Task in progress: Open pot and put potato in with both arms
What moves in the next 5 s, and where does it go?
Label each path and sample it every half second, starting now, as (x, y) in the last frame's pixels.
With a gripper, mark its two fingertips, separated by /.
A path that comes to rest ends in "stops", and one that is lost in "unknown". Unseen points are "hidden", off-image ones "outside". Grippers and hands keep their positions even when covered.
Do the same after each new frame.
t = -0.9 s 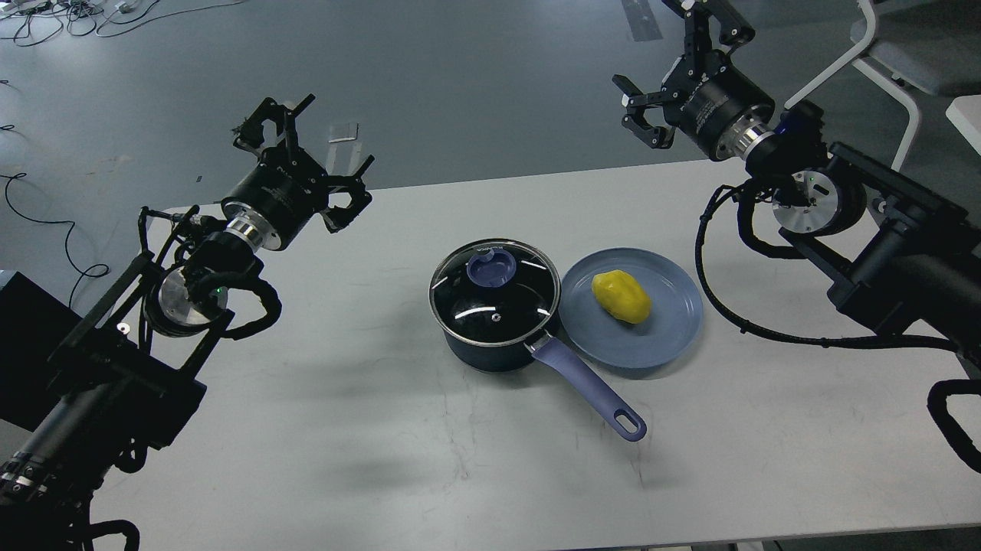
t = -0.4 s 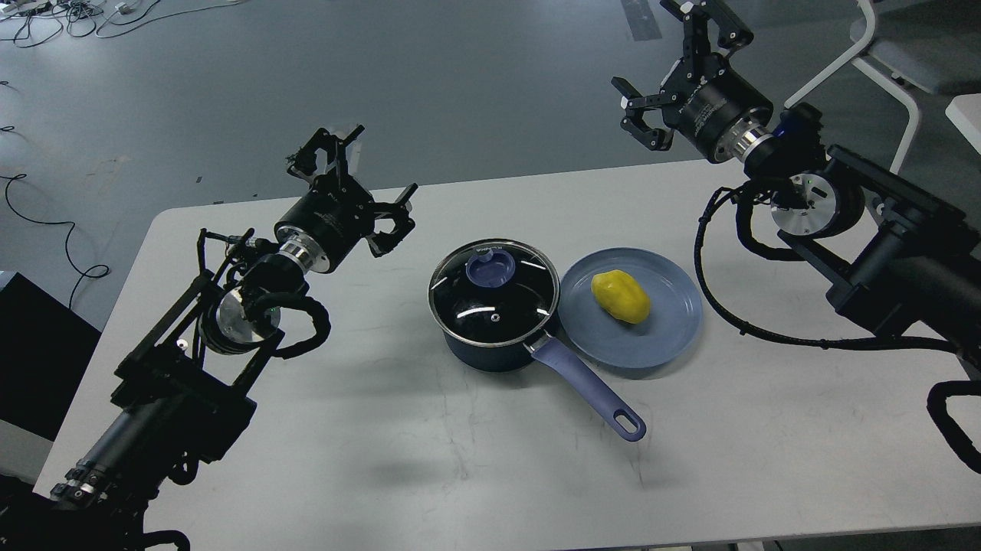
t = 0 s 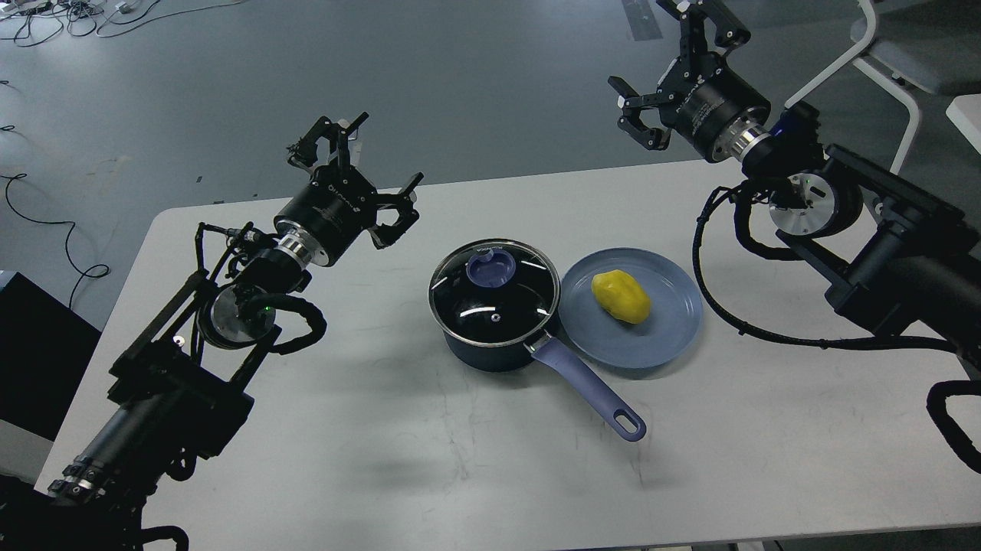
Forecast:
glass lid with blue knob: (494, 291) (494, 291) (494, 291) (494, 291) (494, 291) (494, 291) (494, 291) (494, 291) (494, 291) (496, 292) (488, 236)
robot's left gripper: (363, 114)/(416, 167) (345, 110)/(400, 160) (293, 68)/(355, 118) outside/(325, 51) (520, 218)/(472, 169) (560, 271)/(520, 214) (557, 287)/(519, 234) (549, 286)/(509, 239) (541, 294)/(502, 251) (529, 278)/(513, 261) (513, 209)/(494, 196)
robot's right gripper: outside/(610, 72) outside/(608, 71) outside/(610, 73) outside/(636, 69) (716, 42)/(671, 108) (748, 35)/(701, 102) (766, 29)/(717, 96) (767, 34)/(718, 101) (769, 41)/(721, 107) stops

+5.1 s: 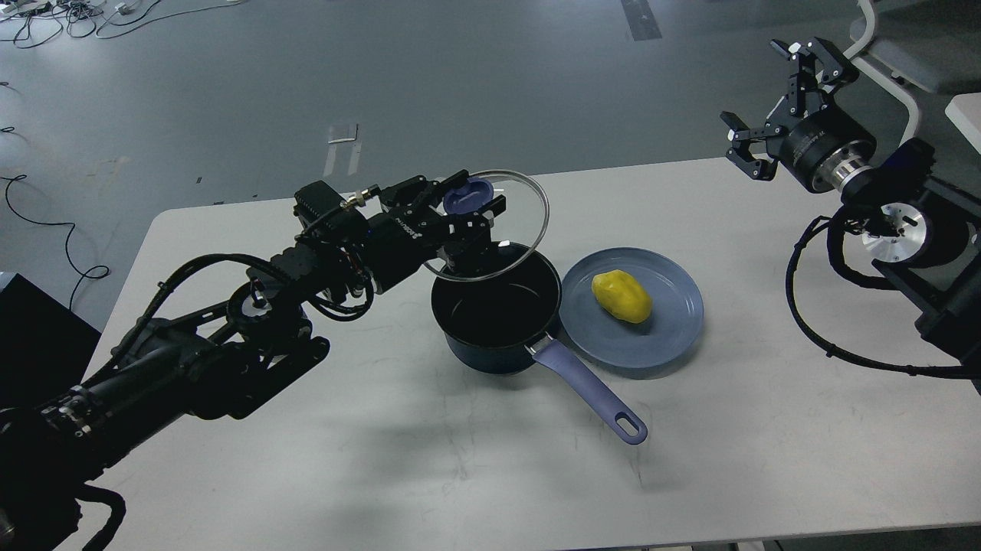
glass lid with blue knob: (486, 225) (333, 268) (319, 342) (325, 350) stops
yellow potato: (621, 297) (621, 297) (621, 297) (621, 297) (621, 297) (621, 297) (621, 297) (616, 291) (591, 264) (487, 236) (481, 313)
robot's left gripper: (495, 193)/(477, 180) (355, 243)/(336, 232) (338, 318)/(319, 309) (356, 348)/(311, 324) (364, 244)/(323, 239) (313, 77)/(327, 144) (301, 98)/(315, 163) (300, 105)/(314, 169) stops
robot's right gripper: (770, 41)/(722, 107) (764, 41)/(717, 108) (757, 49)/(713, 115) (757, 49)/(714, 115) (750, 43)/(712, 112) (619, 185)/(657, 199) (612, 273)/(653, 254) (588, 303)/(615, 289) (576, 282)/(586, 274) (469, 259)/(482, 239) (472, 243)/(512, 212)

